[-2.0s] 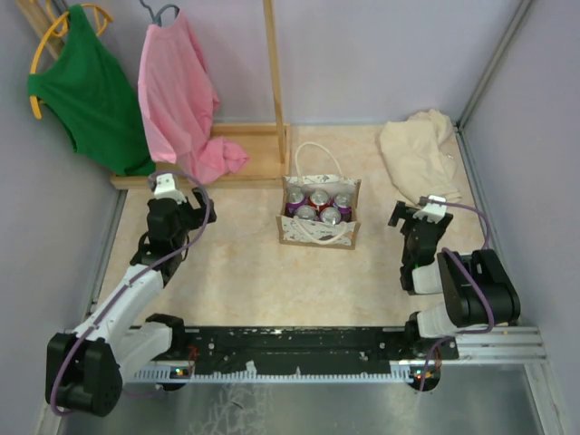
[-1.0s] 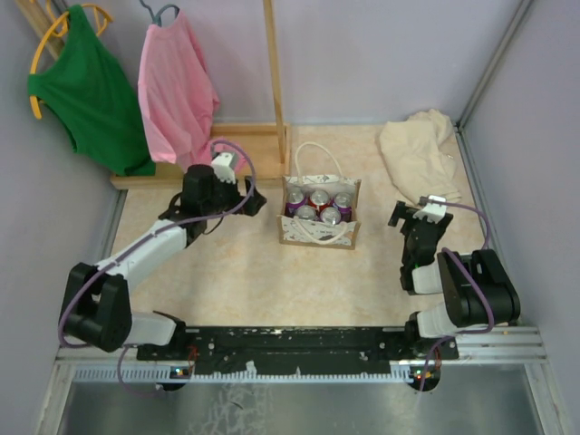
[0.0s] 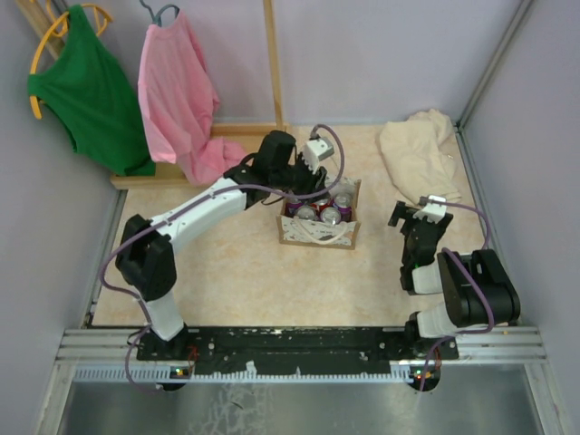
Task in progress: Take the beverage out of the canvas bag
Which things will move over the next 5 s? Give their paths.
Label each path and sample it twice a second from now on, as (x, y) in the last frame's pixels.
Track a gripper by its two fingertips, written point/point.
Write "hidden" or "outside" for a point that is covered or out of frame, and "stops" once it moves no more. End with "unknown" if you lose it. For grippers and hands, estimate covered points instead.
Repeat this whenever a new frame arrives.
robot's left gripper: (323, 187)/(329, 195) (337, 214)/(339, 219) (338, 221)/(342, 232) (333, 209)/(342, 228) (340, 209)/(350, 232) (341, 204)/(352, 229) (325, 196)/(340, 220) (328, 203)/(340, 223) (329, 205)/(342, 224) (325, 209)/(338, 227) (322, 202)/(338, 222)

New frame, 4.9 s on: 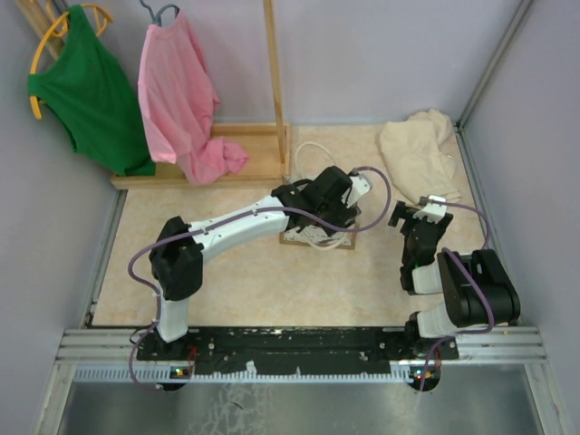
purple soda can: hidden hidden hidden hidden hidden hidden hidden hidden hidden (326, 212) (322, 192)
robot's left gripper: (322, 204)/(338, 224) (318, 206)/(334, 225) (320, 210)/(336, 228) (323, 213)/(338, 231) (323, 211)/(338, 229) (326, 209)/(340, 226) (325, 211)/(342, 232) (326, 212)/(341, 229) (323, 205)/(338, 223) (322, 202)/(336, 221) (322, 174)/(337, 194)

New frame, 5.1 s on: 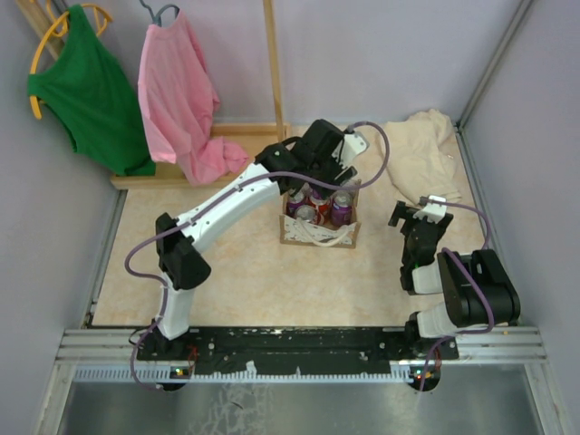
purple soda can: (320, 184) (302, 178) (266, 177) (246, 200) (250, 205) stops
robot's left gripper: (317, 168)/(333, 188) (299, 162)/(315, 180) (248, 139)/(270, 153) (237, 186)/(257, 196) (239, 196)/(259, 203) (239, 195)/(259, 202) (240, 193)/(262, 201) (236, 188)/(263, 197) (253, 152)/(276, 164) (307, 188)/(318, 202) (293, 200)/(307, 215)

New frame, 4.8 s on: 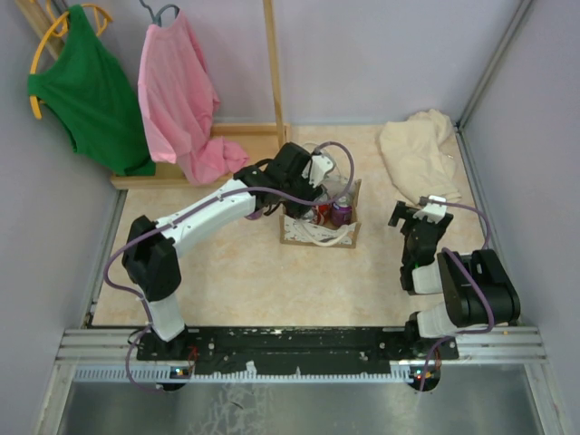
robot's left gripper: (295, 195)/(309, 210) (292, 208)/(309, 224) (290, 208)/(314, 226) (286, 205)/(309, 221) (283, 200)/(308, 216) (288, 194)/(313, 211) (298, 195)/(321, 213) (295, 210)/(318, 226) (295, 213)/(319, 229) stops

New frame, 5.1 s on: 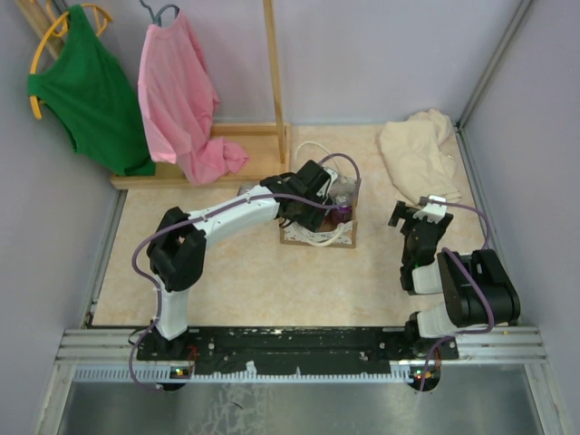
robot's left gripper: (298, 214)/(316, 226) (298, 213)/(315, 226) (307, 183)/(324, 199) (280, 145)/(300, 160) (203, 152)/(227, 161) (199, 207)/(221, 212) (199, 198)/(221, 199) (202, 196)/(223, 196) (198, 193)/(227, 193) (217, 152)/(247, 159) (303, 172)/(321, 191)

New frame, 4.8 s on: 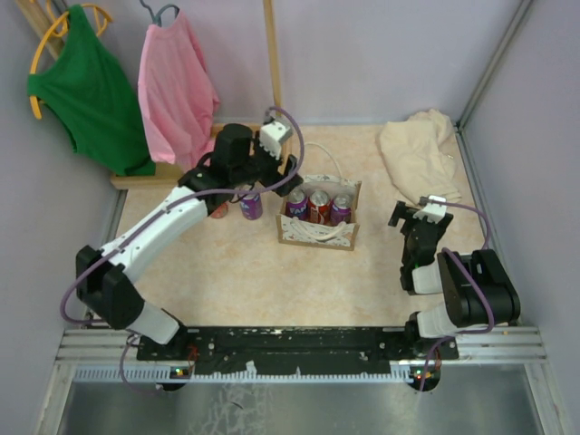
purple soda can: (341, 211) (341, 211) (341, 211) (341, 211) (341, 211) (341, 211) (341, 211) (341, 210) (340, 206) (337, 194) (332, 183)
robot's left gripper: (284, 164)/(303, 181) (324, 181)/(335, 203) (331, 191)/(334, 218) (338, 192)/(339, 221) (343, 188)/(343, 216) (345, 195)/(345, 221) (348, 196)/(347, 221) (347, 198)/(347, 218) (343, 193)/(346, 213) (338, 176)/(345, 197) (330, 162)/(339, 183)

